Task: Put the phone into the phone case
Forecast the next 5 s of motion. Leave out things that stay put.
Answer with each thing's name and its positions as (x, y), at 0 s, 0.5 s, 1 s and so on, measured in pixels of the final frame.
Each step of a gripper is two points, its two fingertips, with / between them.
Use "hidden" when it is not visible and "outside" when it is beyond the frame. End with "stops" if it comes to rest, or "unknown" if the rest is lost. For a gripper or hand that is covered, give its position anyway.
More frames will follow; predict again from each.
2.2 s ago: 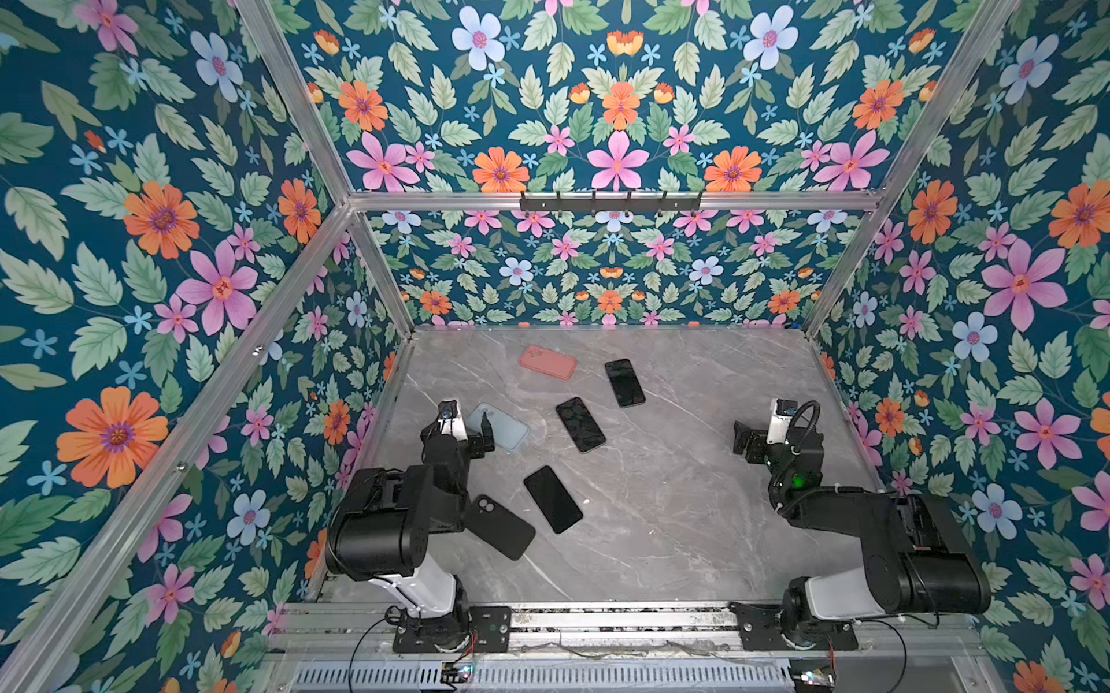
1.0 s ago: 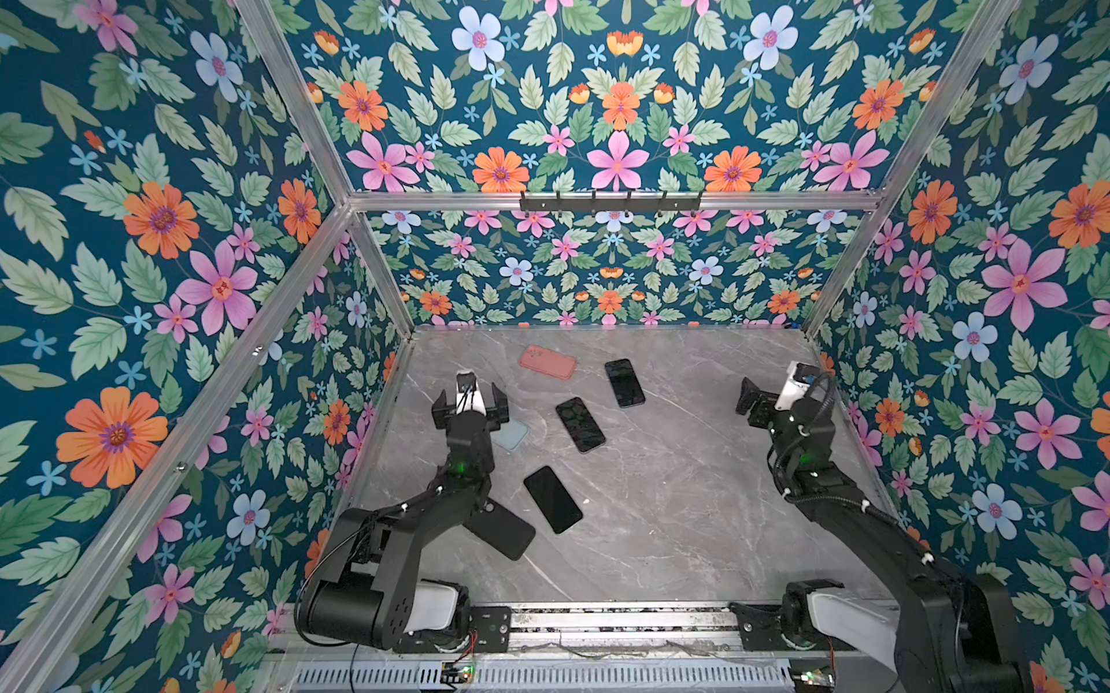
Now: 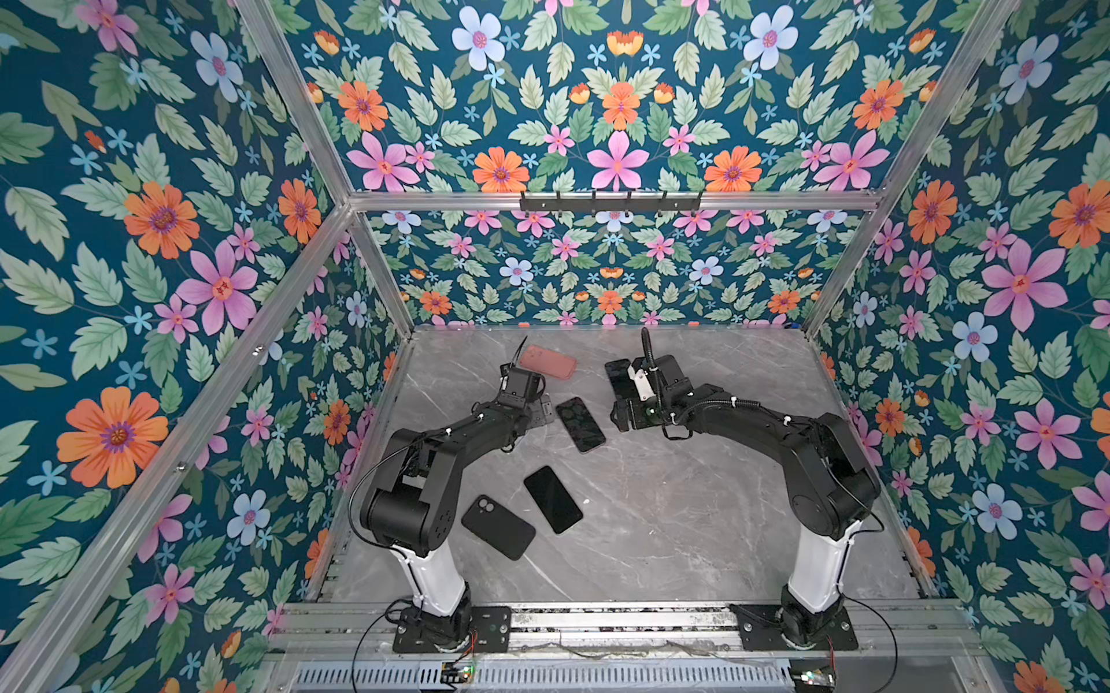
black phone: (624, 383) (624, 383) (624, 383) (625, 383) (626, 383) (629, 384) (635, 389) (650, 407) (671, 440) (682, 460) (685, 466)
robot's left gripper: (504, 417)/(541, 407) (511, 409)/(546, 398) (517, 402)/(551, 390) (516, 405)/(551, 392) (516, 409)/(550, 397) (515, 411)/(548, 398) (515, 413)/(548, 400) (515, 413)/(548, 400) (518, 412)/(551, 399) (519, 409)/(551, 395) (524, 390)/(552, 377)
robot's right gripper: (613, 417)/(646, 410) (609, 407)/(641, 400) (617, 394)/(649, 389) (616, 393)/(647, 389) (615, 390)/(645, 386) (619, 390)/(645, 386) (624, 395)/(649, 392) (638, 409)/(663, 406) (663, 449)/(690, 446) (674, 475)/(702, 474) (669, 469)/(704, 468)

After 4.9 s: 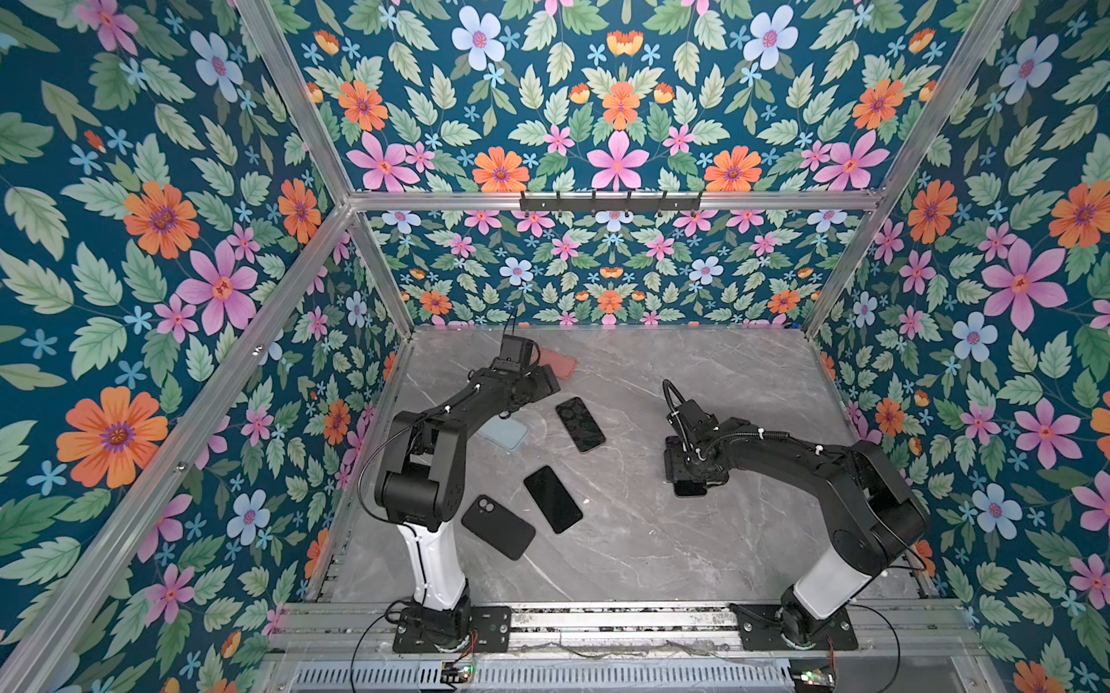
pink phone case: (548, 362) (548, 362) (549, 362) (553, 361) (557, 361) (568, 372) (606, 429) (625, 477) (626, 486) (632, 490) (637, 491)
robot's left gripper: (523, 396)/(553, 382) (526, 378)/(547, 367) (530, 372)/(545, 363) (525, 371)/(531, 368) (530, 368)/(530, 368) (551, 360)/(551, 360) (593, 421)/(593, 421) (609, 473)/(609, 473) (610, 479)/(611, 479) (611, 490)/(618, 489) (620, 506)/(629, 505)
robot's right gripper: (671, 474)/(703, 473) (661, 450)/(699, 447) (654, 447)/(691, 442) (652, 448)/(687, 443) (650, 445)/(685, 441) (654, 441)/(689, 438) (675, 470)/(711, 471) (664, 481)/(696, 487) (646, 486)/(669, 491) stops

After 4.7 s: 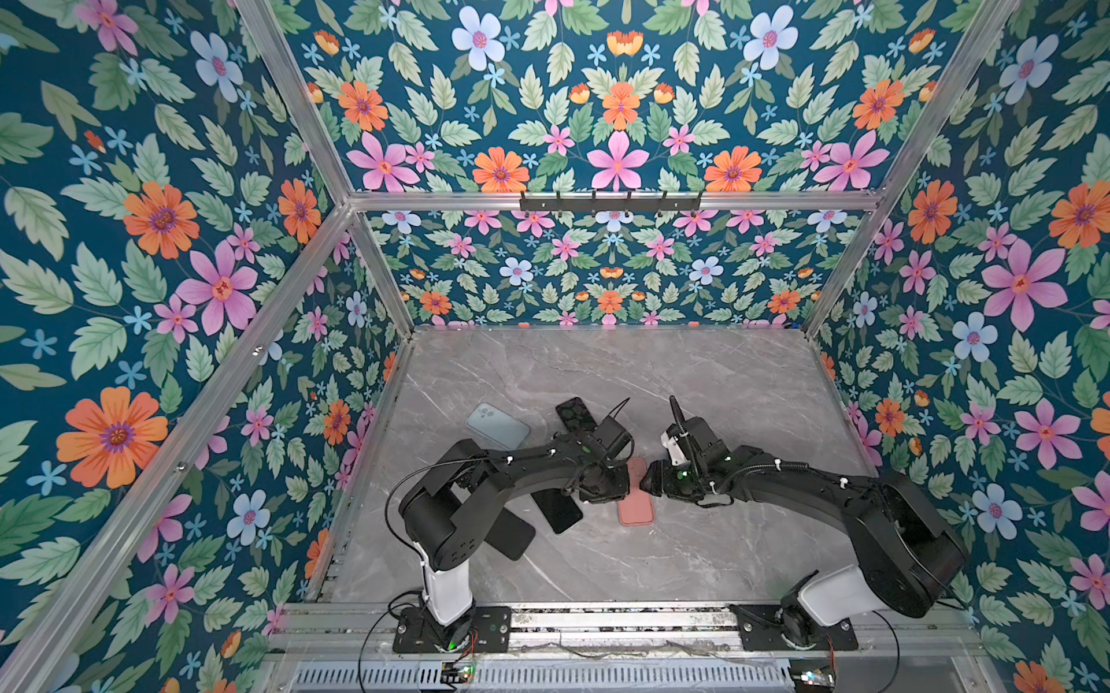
robot's left gripper: (615, 497)/(623, 496) (622, 508)/(632, 506) (625, 508)/(634, 507) (623, 507)/(633, 506) (625, 470)/(645, 467) (613, 455)/(638, 451) (617, 446)/(641, 443) (627, 441)/(650, 438) (633, 439)/(656, 435) (647, 439)/(664, 433) (658, 439)/(669, 433)
robot's right gripper: (641, 486)/(662, 491) (641, 487)/(661, 491) (639, 489)/(657, 492) (644, 483)/(662, 486) (678, 485)/(704, 485) (674, 484)/(710, 484) (671, 477)/(706, 477) (672, 480)/(704, 480) (673, 478)/(702, 478) (672, 475)/(700, 476) (667, 471)/(695, 471)

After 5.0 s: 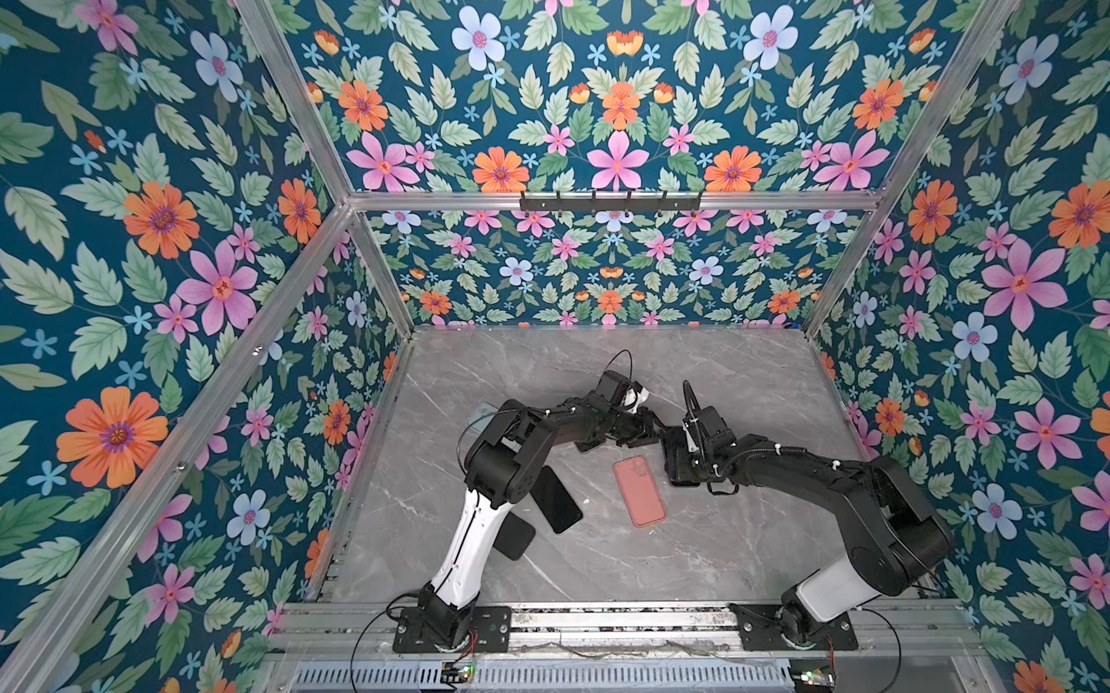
black phone: (680, 456) (678, 457) (677, 456) (677, 450) (677, 430) (676, 414) (679, 411) (678, 412) (679, 410) (681, 415) (687, 436)
robot's left gripper: (658, 439)/(669, 433) (662, 439)/(664, 437) (664, 440)/(665, 439) (663, 429)/(664, 428) (656, 412)/(657, 410) (655, 400)/(656, 398) (655, 399)/(655, 397) (654, 399)/(654, 398) (654, 399)/(654, 397) (653, 405)/(655, 393) (638, 405)/(648, 396)
robot's right gripper: (667, 470)/(694, 471) (664, 471)/(691, 472) (664, 475)/(694, 477) (680, 461)/(712, 467) (691, 459)/(710, 477) (701, 435)/(704, 455) (696, 425)/(696, 440) (695, 427)/(695, 433) (696, 426)/(696, 428) (697, 425)/(697, 427) (705, 447)/(706, 449)

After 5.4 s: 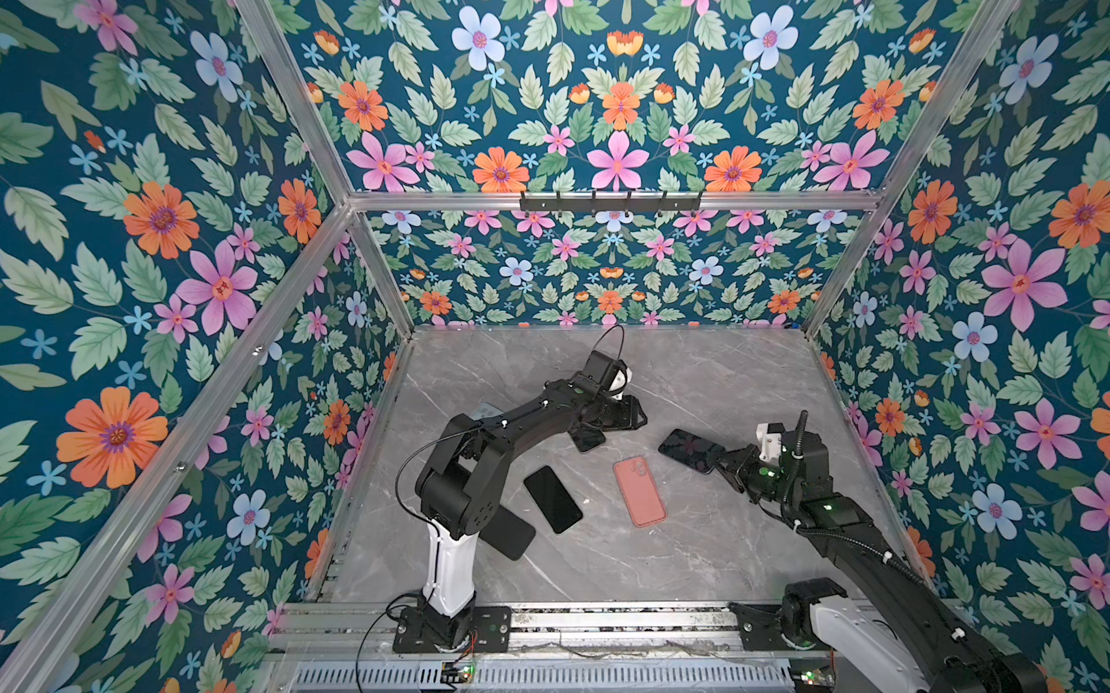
black phone: (692, 450) (693, 456) (694, 457) (694, 457) (695, 454) (690, 457) (679, 466) (669, 473) (662, 473) (657, 474) (652, 475)
robot's left gripper: (631, 422)/(646, 421) (622, 446)/(637, 452) (627, 449)/(641, 456) (624, 456)/(635, 463) (625, 459)/(631, 462) (621, 462)/(624, 463) (615, 468)/(619, 469) stops
robot's right gripper: (709, 456)/(710, 458) (711, 463)/(712, 465) (712, 461)/(713, 463) (711, 461)/(712, 463) (712, 459)/(713, 460) (710, 459)/(711, 461) (697, 468)/(698, 469) (690, 474)/(691, 476) (684, 473)/(684, 475) (677, 476)/(678, 477) (675, 478)/(676, 479)

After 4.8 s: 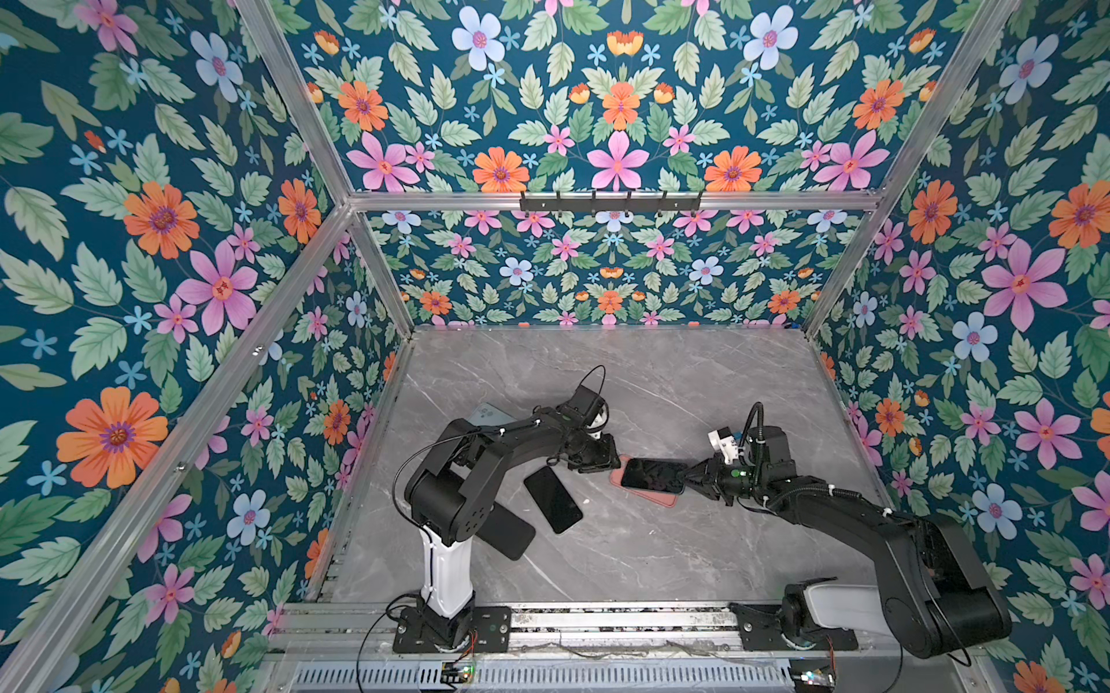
robot's left gripper: (605, 468)/(619, 466) (610, 468)/(624, 466) (613, 470)/(626, 467) (614, 470)/(627, 467) (614, 470)/(627, 468) (616, 472)/(629, 470) (614, 474)/(627, 472) (622, 478)/(634, 476) (623, 477)/(635, 475) (613, 479)/(629, 477) (615, 499)/(635, 497)
robot's right gripper: (677, 477)/(678, 478) (674, 478)/(674, 480) (671, 479)/(672, 481) (670, 479)/(671, 480) (671, 487)/(674, 489) (675, 490)/(683, 496) (682, 494)/(692, 501) (681, 504)/(688, 508) (680, 510)/(682, 511) (678, 512)/(683, 514) (680, 480)/(699, 488)

